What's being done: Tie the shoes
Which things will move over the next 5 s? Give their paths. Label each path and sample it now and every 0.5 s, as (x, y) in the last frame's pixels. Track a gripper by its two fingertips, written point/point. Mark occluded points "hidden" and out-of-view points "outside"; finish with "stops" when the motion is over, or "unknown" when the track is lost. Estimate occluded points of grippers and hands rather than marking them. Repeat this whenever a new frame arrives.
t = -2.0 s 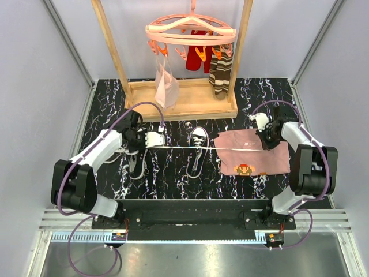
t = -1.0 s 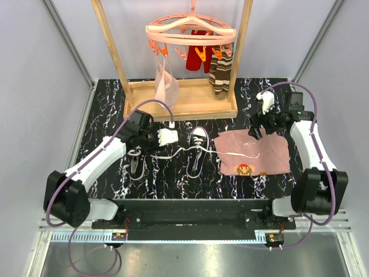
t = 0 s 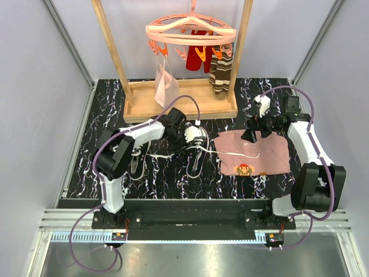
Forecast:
white shoelace: (202, 150) (202, 150) (202, 150) (202, 150) (202, 150) (202, 150) (209, 150) (210, 149) (210, 149) (210, 149) (206, 144)
robot's left gripper: (180, 148)/(181, 153) (181, 145)/(182, 149) (181, 145)/(182, 148) (181, 145)/(182, 149) (181, 145)/(182, 150) (182, 149)/(182, 149) (195, 137)/(195, 137) (200, 138)/(200, 138) (201, 139)/(201, 139) (201, 139)/(201, 139) (200, 142)/(200, 142)
robot's right gripper: (242, 138)/(253, 129) (242, 140)/(253, 132) (242, 141)/(253, 133) (242, 142)/(253, 134) (242, 144)/(252, 135) (243, 144)/(252, 136) (244, 150)/(250, 145) (241, 156)/(246, 151) (247, 159)/(252, 154) (250, 154)/(250, 154) (236, 127)/(236, 127)

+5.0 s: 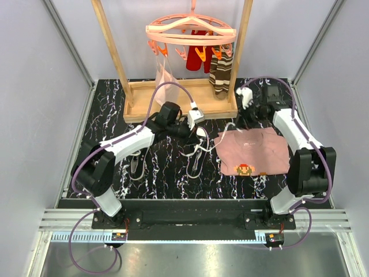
white shoelace: (206, 144) (197, 145) (196, 148) (195, 147) (195, 147) (194, 147) (194, 147) (194, 147) (194, 147) (194, 147) (192, 142)
robot's left gripper: (200, 142)/(200, 142) (200, 144)/(200, 144) (198, 146)/(198, 146) (196, 141)/(196, 141) (195, 140)/(195, 140) (196, 139)/(196, 139) (195, 139)/(195, 139) (183, 134)/(186, 138) (173, 136)/(180, 140) (174, 139)/(180, 141) (178, 123)/(178, 123)
robot's right gripper: (236, 127)/(236, 127) (194, 127)/(194, 127) (189, 134)/(194, 131) (204, 135)/(207, 132) (197, 145)/(200, 142) (196, 144)/(198, 142) (195, 141)/(195, 141) (197, 141)/(197, 141) (198, 142)/(198, 142) stops

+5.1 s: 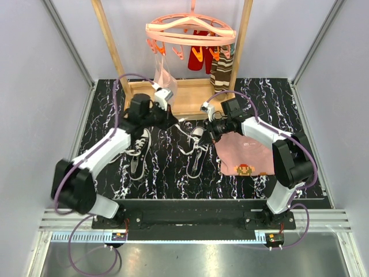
white shoelace: (192, 141) (190, 144) (187, 149) (194, 152) (201, 155) (200, 156) stops
robot's left gripper: (178, 121)/(178, 121) (169, 133)/(169, 133) (163, 150)/(163, 150) (184, 168)/(184, 168) (218, 173)/(218, 173) (209, 148)/(210, 156) (188, 135)/(190, 140) (194, 134)/(195, 138) (196, 136)/(196, 136) (194, 137)/(194, 137) (193, 135)/(193, 135)
robot's right gripper: (199, 144)/(199, 144) (199, 144)/(199, 144) (199, 143)/(199, 143) (198, 140)/(198, 140) (198, 140)/(198, 140) (198, 140)/(198, 140) (197, 140)/(197, 140) (196, 141)/(196, 141) (196, 142)/(196, 141) (199, 148)/(203, 145) (196, 157)/(199, 154)

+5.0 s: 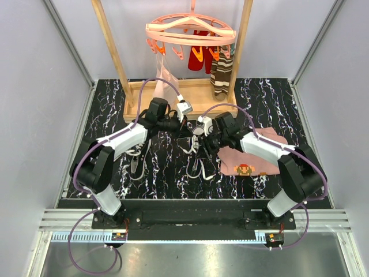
robot's left gripper: (193, 135)/(193, 135) (193, 135)/(193, 135) (189, 137)/(189, 137) (182, 143)/(184, 145) (194, 136)/(198, 141) (200, 139)/(200, 139) (187, 146)/(187, 146) (186, 154)/(186, 154) (184, 138)/(188, 142) (194, 140)/(198, 146) (194, 145)/(197, 149)
robot's right gripper: (196, 157)/(199, 154) (196, 155)/(198, 154) (200, 154)/(200, 154) (201, 156)/(201, 156) (201, 157)/(201, 157) (201, 157)/(201, 157) (202, 156)/(202, 156) (203, 153)/(203, 153) stops

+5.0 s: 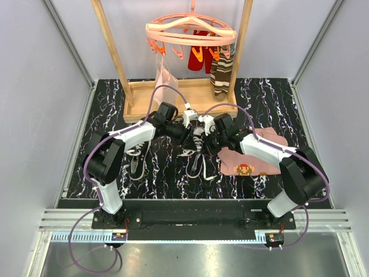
robot's right gripper: (202, 153)/(202, 153) (201, 150)/(201, 150) (201, 150)/(201, 150) (201, 150)/(201, 150) (201, 150)/(201, 150) (202, 150)/(202, 150) (202, 149)/(203, 148) (203, 144)/(208, 142) (200, 141)/(203, 139) (200, 143)/(202, 142) (201, 140)/(203, 140)

